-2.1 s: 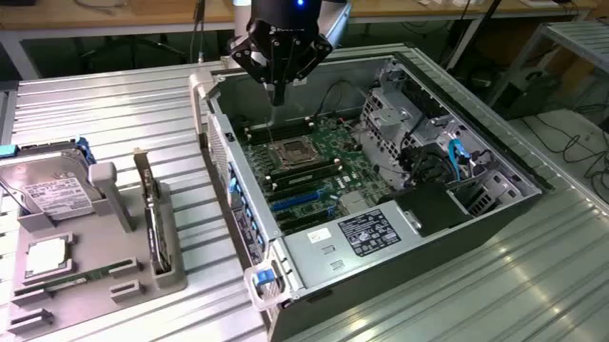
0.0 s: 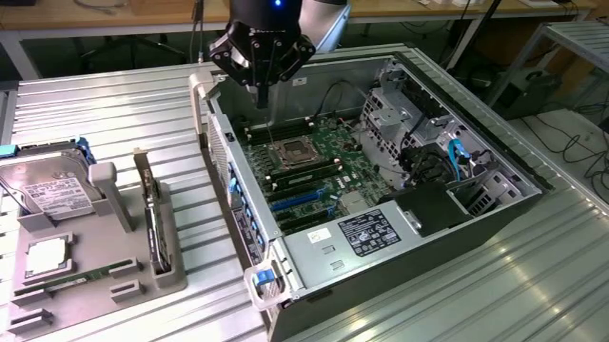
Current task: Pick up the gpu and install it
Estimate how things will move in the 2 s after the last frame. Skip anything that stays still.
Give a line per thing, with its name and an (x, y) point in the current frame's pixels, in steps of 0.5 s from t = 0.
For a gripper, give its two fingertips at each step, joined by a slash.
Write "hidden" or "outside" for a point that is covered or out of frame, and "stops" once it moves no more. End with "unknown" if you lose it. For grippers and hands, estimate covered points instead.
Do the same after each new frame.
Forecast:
gripper: (262, 105)/(261, 105) (257, 106)/(257, 106) (253, 107)/(253, 107) (245, 109)/(245, 109) (241, 110)/(240, 110)

